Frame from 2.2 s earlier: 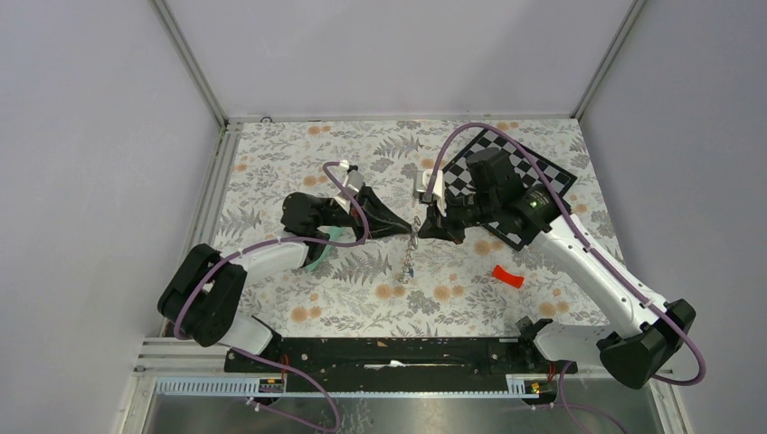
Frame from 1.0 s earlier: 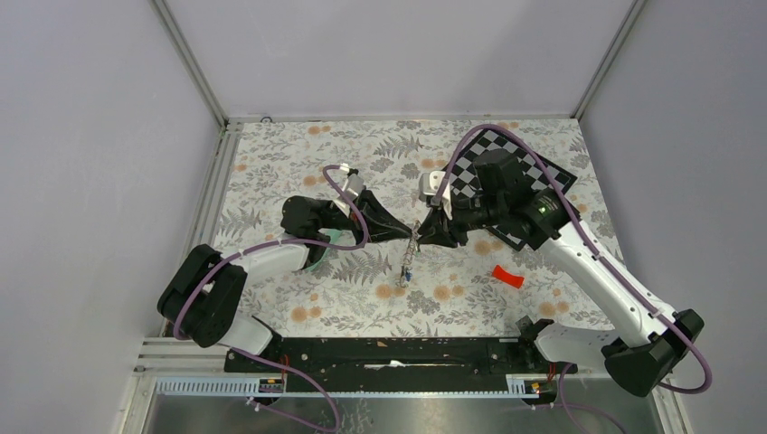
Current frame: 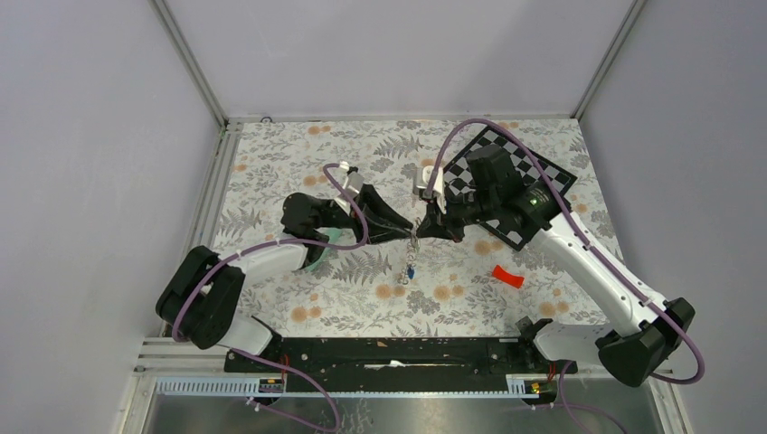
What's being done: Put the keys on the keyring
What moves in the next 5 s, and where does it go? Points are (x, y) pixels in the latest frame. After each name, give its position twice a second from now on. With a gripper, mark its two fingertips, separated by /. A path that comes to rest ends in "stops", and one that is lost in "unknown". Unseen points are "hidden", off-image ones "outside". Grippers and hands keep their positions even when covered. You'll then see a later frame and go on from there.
large metal keyring with tagged keys: (411, 252) (424, 243) (425, 245) (425, 245) (425, 245) (420, 250) (418, 253) stops
robot's left gripper: (412, 225)/(411, 232) (416, 205)/(415, 223) (423, 210)/(420, 226) (425, 216)/(424, 226) (425, 221)/(425, 222) (421, 225)/(421, 225) (417, 233)/(417, 233) stops
robot's right gripper: (417, 233)/(417, 233) (429, 223)/(429, 223) (430, 225)/(430, 225) (430, 224)/(430, 224) (430, 224)/(430, 224) (431, 235)/(432, 223) (426, 241)/(427, 230) (421, 243)/(421, 243) (421, 245)/(421, 238) (420, 241)/(420, 237) (420, 238)/(420, 238)

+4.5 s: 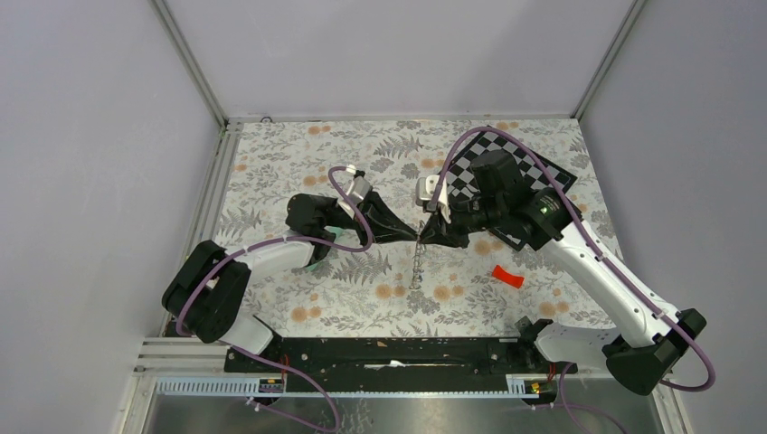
large metal keyring with tagged keys: (418, 257) (417, 257) (425, 241) (427, 243) (428, 245) (426, 246) (420, 249) stops
robot's left gripper: (417, 236)/(417, 236) (418, 234)/(417, 236) (419, 211)/(416, 227) (426, 214)/(424, 226) (430, 220)/(429, 225) (430, 222)/(430, 222) (425, 226)/(425, 226) (421, 229)/(421, 229) stops
robot's right gripper: (420, 241)/(420, 237) (421, 237)/(421, 237) (430, 223)/(430, 223) (432, 221)/(432, 221) (433, 222)/(433, 222) (433, 224)/(433, 224) (433, 236)/(434, 224) (428, 236)/(429, 226) (421, 234)/(421, 234) (419, 237)/(419, 237) (429, 234)/(430, 227)

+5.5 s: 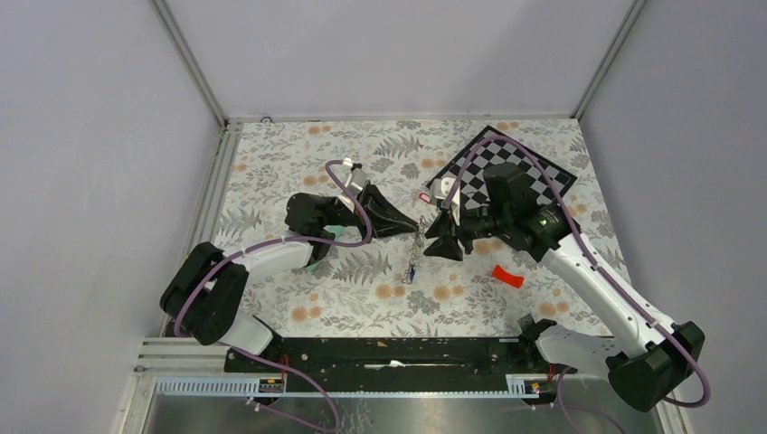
large metal keyring with tagged keys: (416, 251) (415, 248) (415, 251) (411, 258) (411, 265) (422, 270) (430, 275) stops
robot's left gripper: (419, 227)/(419, 227) (419, 225)/(419, 225) (417, 227)/(417, 227) (408, 242)/(408, 242) (403, 242)/(403, 242) (413, 235)/(414, 238) (395, 224)/(403, 241) (399, 249)/(396, 266) (404, 266)/(397, 281) (405, 274)/(401, 280) (403, 275)/(403, 275)
robot's right gripper: (424, 252)/(425, 236) (417, 249)/(419, 232) (420, 236)/(420, 235) (422, 249)/(422, 249) (432, 258)/(432, 258) (457, 265)/(457, 265) (468, 284)/(471, 270) (451, 274)/(456, 255) stops

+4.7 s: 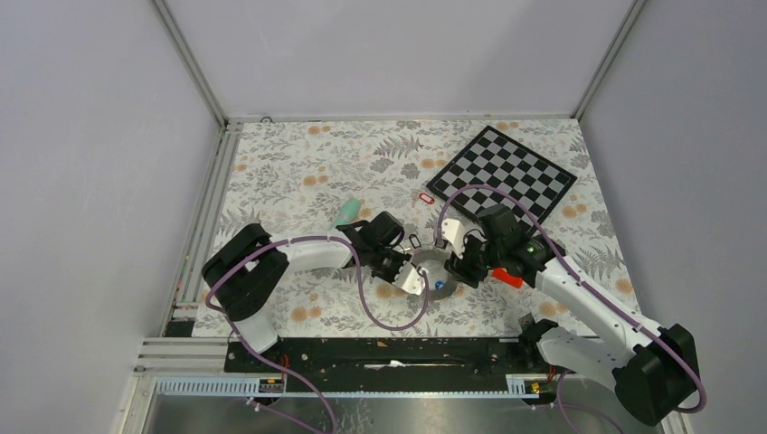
large metal keyring with tagged keys: (431, 273) (434, 270) (420, 266) (424, 261) (418, 265) (418, 260) (423, 261) (424, 262) (422, 259) stops
robot's left gripper: (403, 276)/(403, 277) (406, 269)/(405, 269) (420, 252)/(420, 252) (424, 240)/(424, 241) stops
robot's right gripper: (452, 278)/(458, 259) (451, 272)/(456, 254) (433, 242)/(436, 225) (432, 248)/(433, 235) (429, 247)/(431, 236) (425, 242)/(427, 232) (425, 240)/(425, 240) (431, 238)/(431, 238) (431, 240)/(431, 240) (432, 239)/(432, 239) (432, 245)/(435, 233)

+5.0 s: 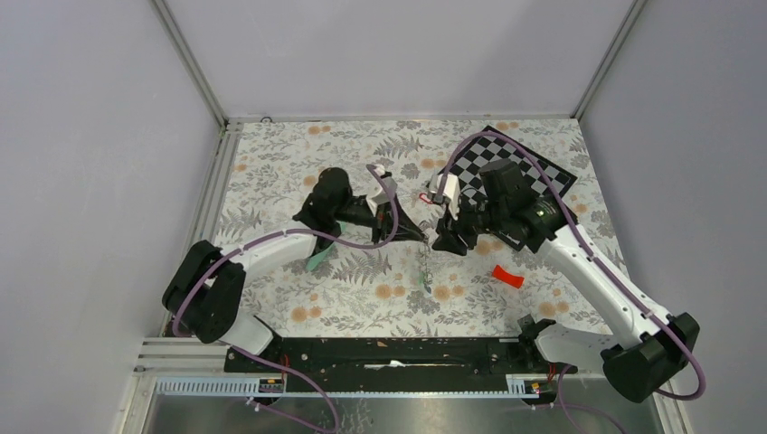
large metal keyring with tagged keys: (425, 255) (412, 276) (399, 287) (403, 283) (411, 257) stops
robot's left gripper: (424, 237)/(424, 237) (413, 255)/(413, 255) (398, 274)/(398, 274) (401, 263)/(401, 264) (413, 238)/(413, 238) stops
robot's right gripper: (433, 247)/(436, 232) (436, 253)/(438, 235) (437, 259)/(438, 240) (434, 262)/(435, 244) (422, 242)/(423, 228) (417, 236)/(418, 227) (416, 233)/(417, 225) (417, 232)/(417, 226) (414, 233)/(414, 230) stops

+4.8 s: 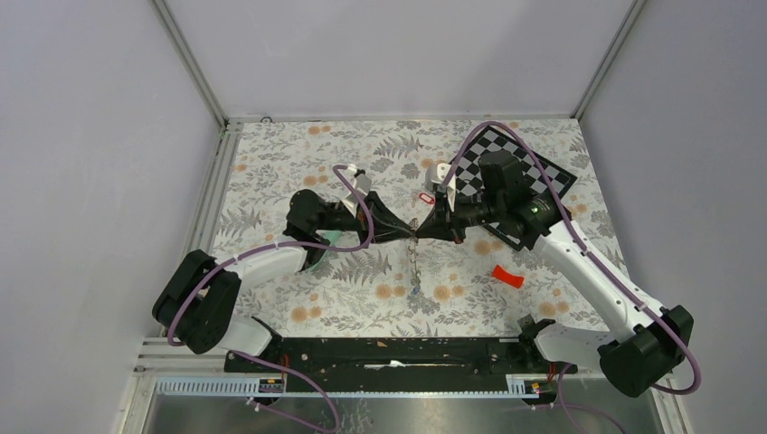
large metal keyring with tagged keys: (415, 254) (416, 255) (424, 255) (435, 255) (444, 255) (447, 258) (453, 265) (454, 268) stops
robot's left gripper: (415, 232)/(415, 232) (415, 234)/(415, 235) (413, 222)/(412, 229) (413, 224)/(412, 233) (415, 225)/(414, 234) (417, 203)/(421, 216) (417, 184)/(425, 194) (414, 185)/(422, 193) (418, 189)/(424, 194) (419, 193)/(421, 195) (421, 197)/(421, 197)
robot's right gripper: (416, 233)/(416, 233) (418, 235)/(418, 235) (425, 242)/(425, 242) (437, 238)/(437, 238) (452, 240)/(452, 240) (450, 239)/(450, 239) (460, 248)/(460, 248) (461, 253)/(461, 253) stops

